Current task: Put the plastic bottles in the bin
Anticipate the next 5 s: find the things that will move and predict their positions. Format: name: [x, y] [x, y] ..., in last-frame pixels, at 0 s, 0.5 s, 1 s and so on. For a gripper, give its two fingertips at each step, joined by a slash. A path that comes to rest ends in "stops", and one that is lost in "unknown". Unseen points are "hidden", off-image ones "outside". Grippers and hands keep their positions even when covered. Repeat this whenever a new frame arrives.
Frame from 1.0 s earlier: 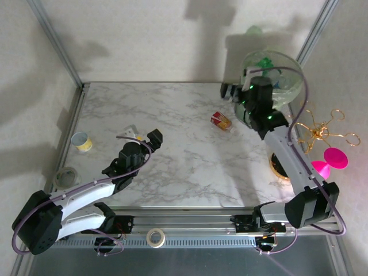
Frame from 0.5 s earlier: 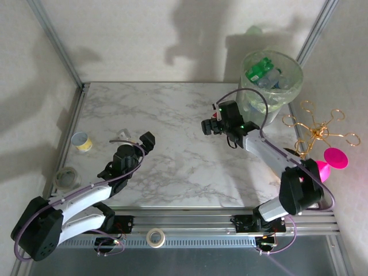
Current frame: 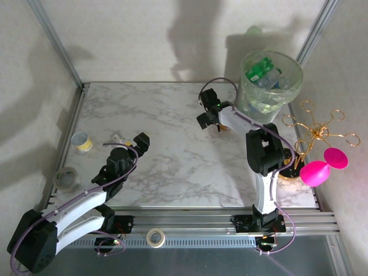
small amber bottle with red label: [222, 121] [224, 126] [224, 132] [223, 116] [241, 98] [270, 80] hidden hidden hidden hidden [288, 82]
left gripper: [127, 143]/[143, 135] [127, 144]/[143, 136] [127, 144]/[142, 136] [127, 145]/[142, 137] [125, 146]/[141, 137] [124, 147]/[139, 138] [122, 148]/[137, 138] [119, 149]/[135, 139] [111, 148]/[129, 136] [99, 146]/[120, 130] [90, 144]/[114, 126]
right gripper: [218, 128]/[223, 117] [217, 130]/[224, 119] [216, 134]/[224, 124] [216, 117]/[227, 111] [233, 97]/[246, 95] [263, 75]/[276, 77] [272, 67]/[287, 72] [272, 66]/[290, 73] [261, 85]/[283, 90] [243, 116]/[269, 118] [232, 139]/[260, 138]

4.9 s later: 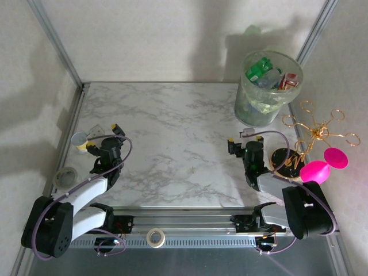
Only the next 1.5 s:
right gripper: [231, 140]/[259, 138] [236, 137]/[264, 137] [240, 135]/[269, 137] [244, 133]/[273, 136]

